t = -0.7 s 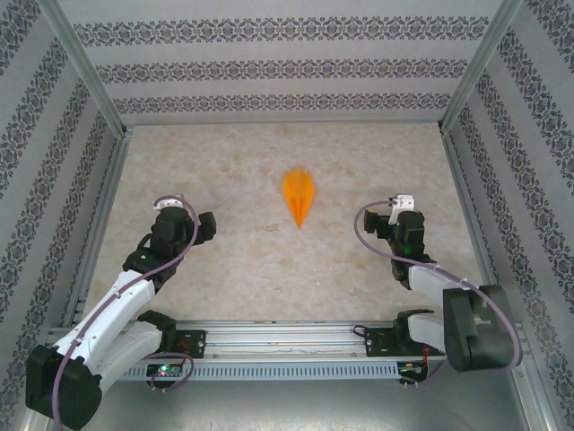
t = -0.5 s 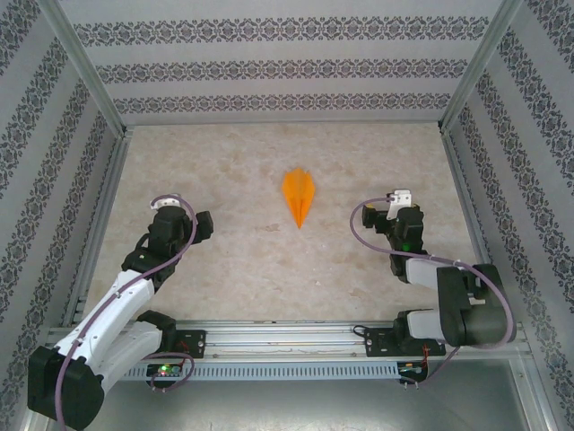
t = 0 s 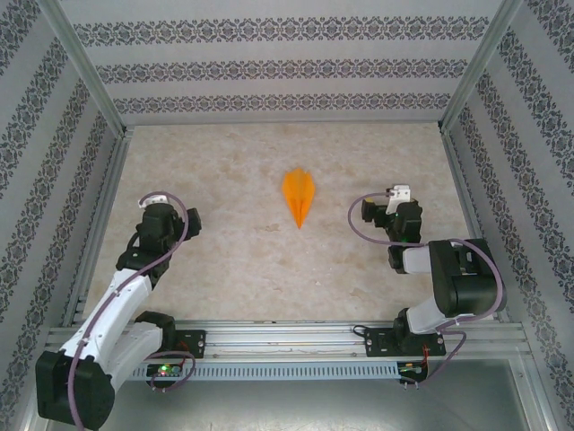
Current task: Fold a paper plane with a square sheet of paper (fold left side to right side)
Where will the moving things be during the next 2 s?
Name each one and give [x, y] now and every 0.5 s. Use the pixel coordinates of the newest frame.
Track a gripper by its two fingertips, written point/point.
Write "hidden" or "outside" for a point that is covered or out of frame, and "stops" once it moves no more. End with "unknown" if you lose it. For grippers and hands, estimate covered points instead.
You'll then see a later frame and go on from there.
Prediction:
robot's left gripper: [157, 223]/[190, 214] [145, 218]/[176, 208] [158, 214]/[188, 208] [165, 204]/[196, 202] [167, 198]/[197, 197]

